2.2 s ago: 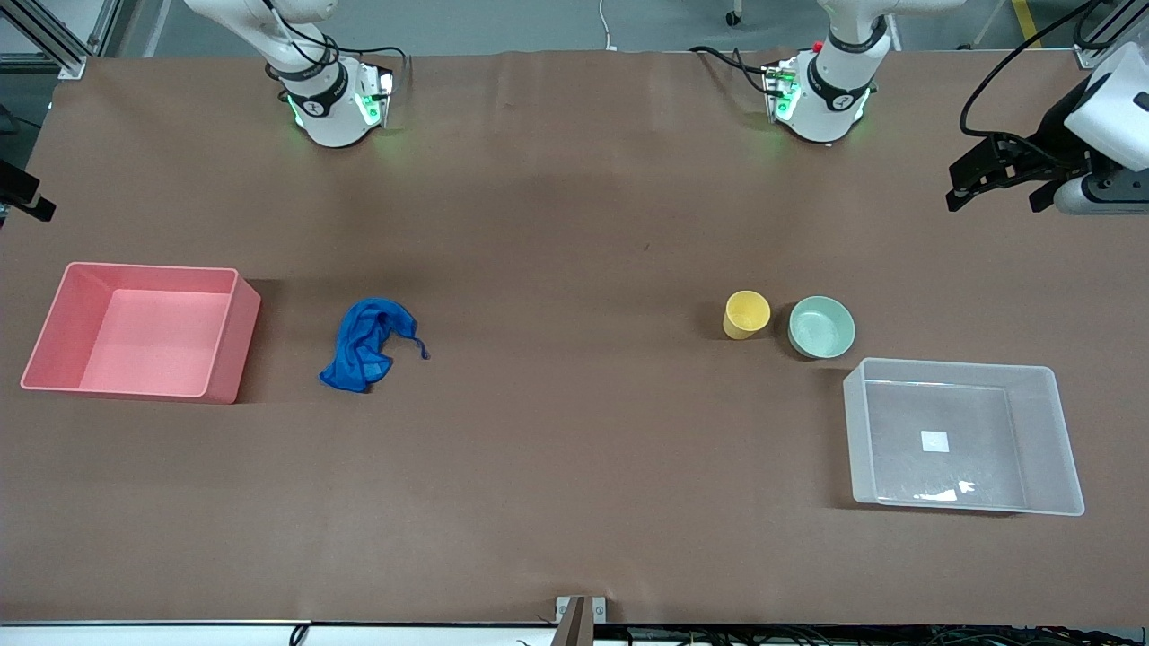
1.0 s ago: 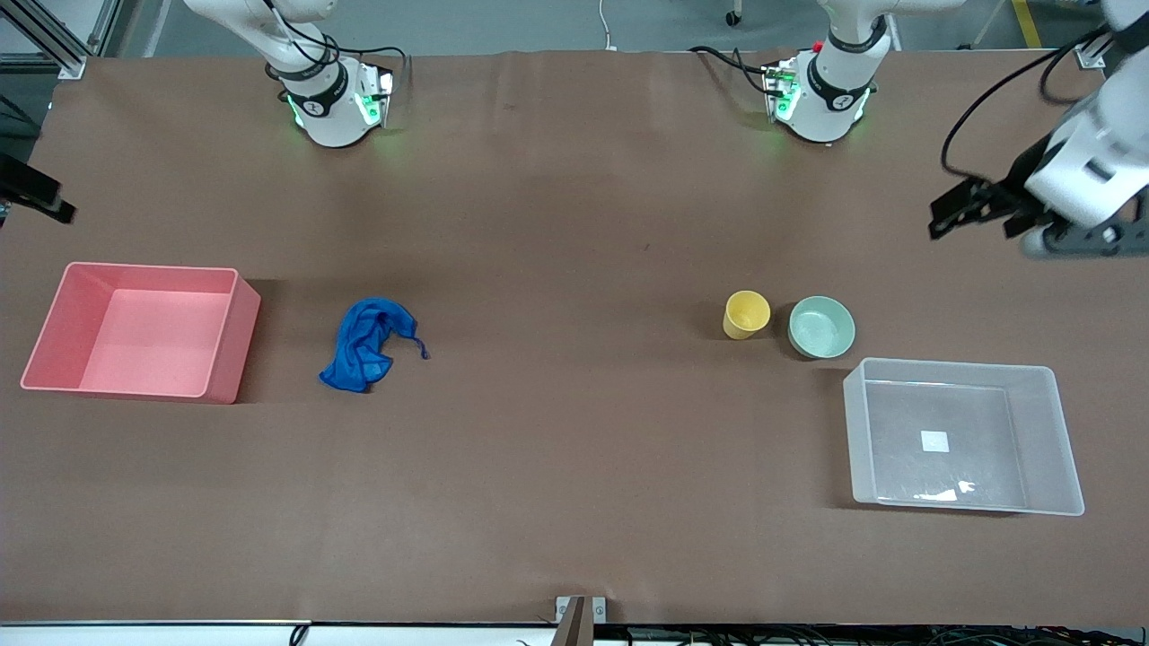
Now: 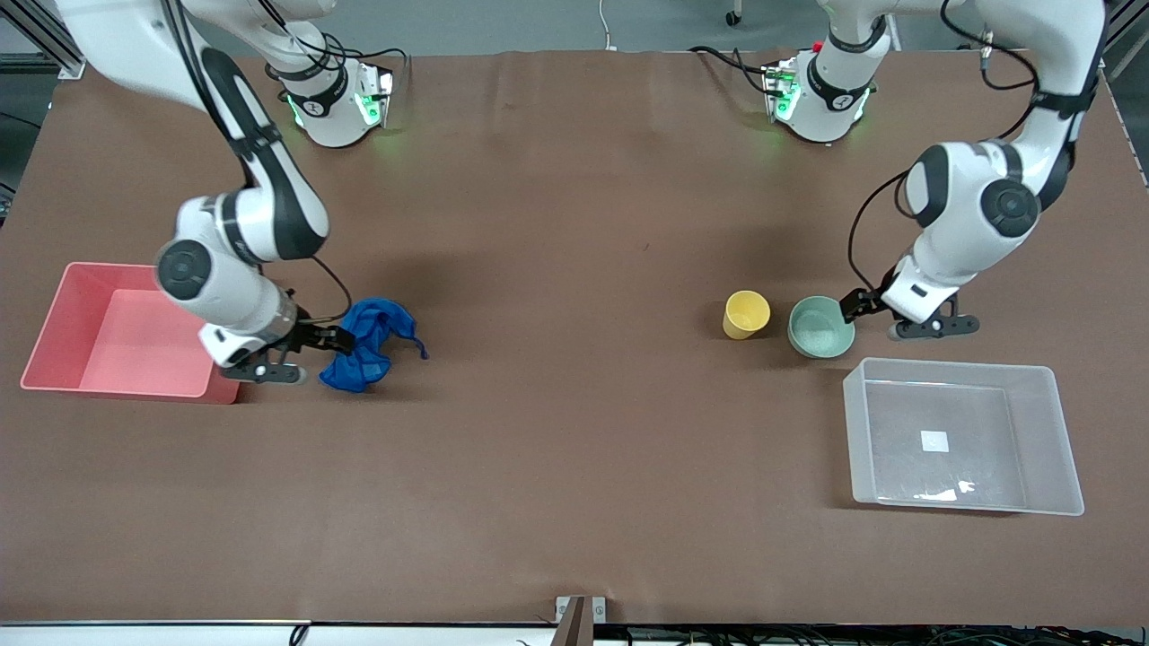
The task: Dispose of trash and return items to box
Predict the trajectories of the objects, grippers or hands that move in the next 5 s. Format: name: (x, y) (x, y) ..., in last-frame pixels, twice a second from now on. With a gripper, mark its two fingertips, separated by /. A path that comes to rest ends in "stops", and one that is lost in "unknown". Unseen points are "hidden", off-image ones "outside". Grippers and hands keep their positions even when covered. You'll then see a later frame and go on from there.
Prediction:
blue cloth: (368, 345) (368, 345) (369, 341) (328, 323) (184, 296) (116, 319) (162, 325) (189, 333) stops
green bowl: (821, 327) (821, 327) (825, 330) (872, 342) (929, 390) (960, 414) (947, 431) (938, 439) stops
robot's left gripper: (847, 319)/(892, 315) (834, 330)/(869, 327) (844, 332)/(847, 332) (895, 331)/(897, 331) (961, 395)/(963, 395) (992, 421)/(995, 421) (973, 437)/(975, 437) (968, 455)/(986, 456) (1009, 415)/(1070, 422) (957, 291)/(1024, 300) (842, 276)/(902, 283)
robot's right gripper: (300, 348)/(347, 350) (326, 348)/(367, 350) (346, 348)/(355, 349) (325, 329)/(331, 330) (149, 299)/(157, 301) (74, 323)/(82, 323) (143, 331)/(150, 332) (164, 332)/(186, 333) (77, 322)/(133, 326) outside/(57, 257) outside/(58, 219)

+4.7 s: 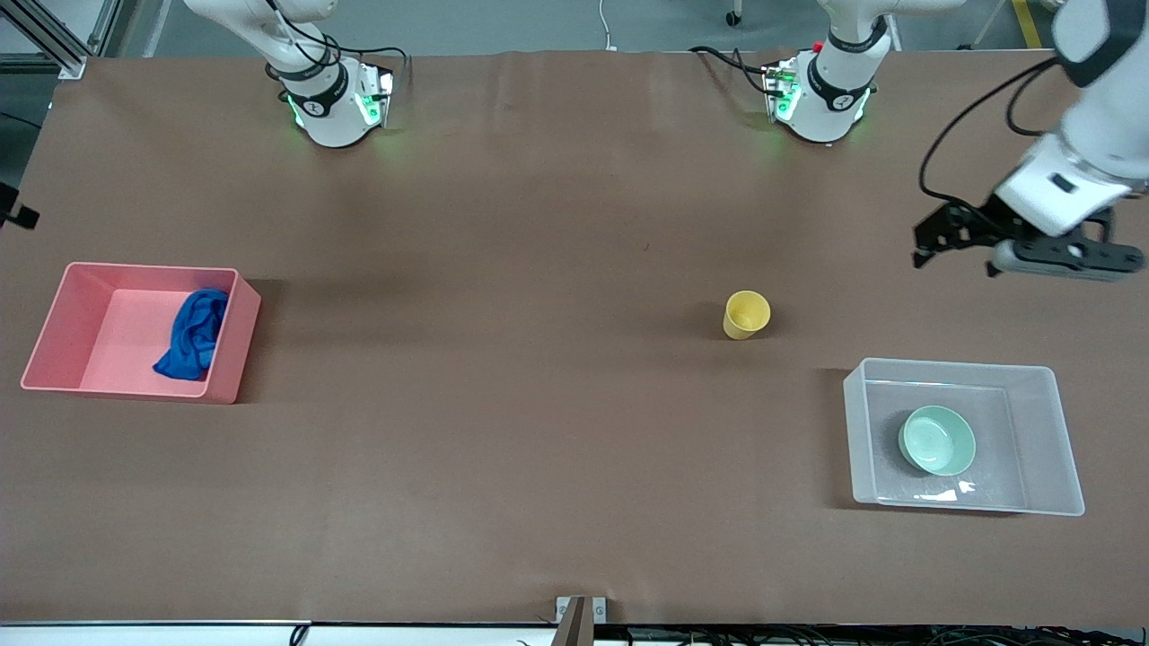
yellow cup: (745, 314) (745, 314) (745, 314) (745, 314) (748, 319) (829, 360) (916, 419) (958, 430) stops
robot's left gripper: (916, 263)/(982, 272) (804, 286)/(860, 293) (752, 318)/(799, 326) (745, 320)/(772, 326) (759, 326)/(761, 326) (845, 366)/(847, 366) (937, 428)/(939, 428) (974, 437)/(976, 438) (954, 430)/(970, 432) (988, 419)/(1047, 428) (989, 284)/(1063, 290)
robot's right gripper: outside/(34, 222) outside/(70, 226) (5, 220)/(79, 226) (2, 217)/(76, 223) outside/(66, 219) outside/(55, 212) stops

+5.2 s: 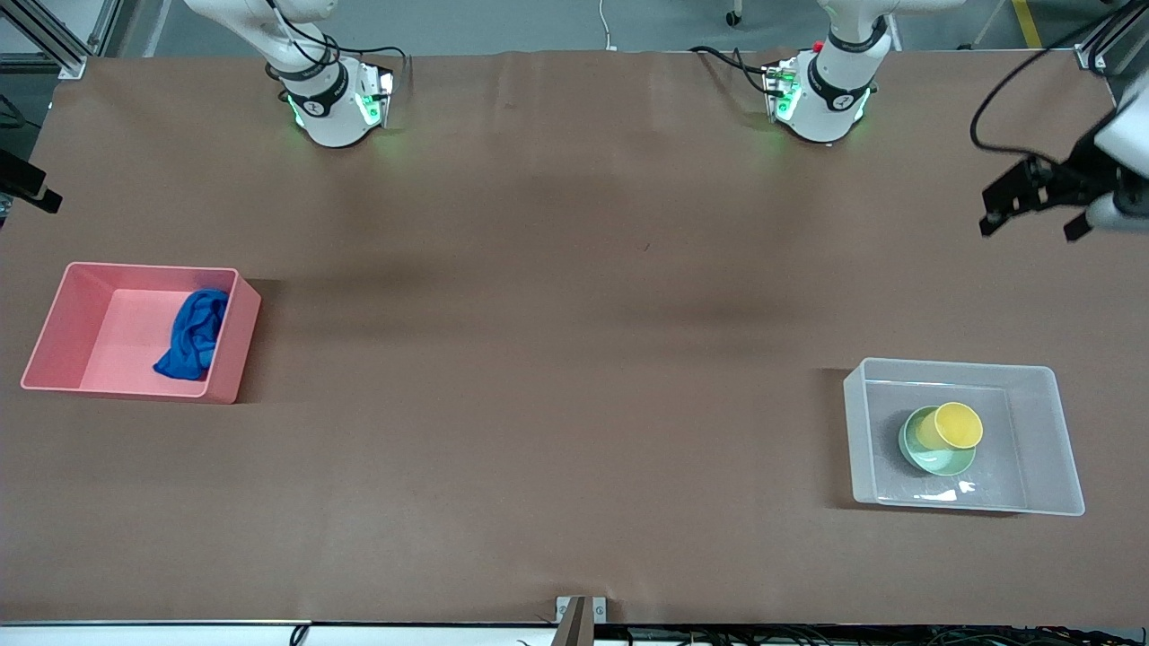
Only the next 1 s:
robot's left gripper: (985, 233)/(1061, 238) (1002, 205)/(1084, 210) (1000, 214)/(1081, 218)

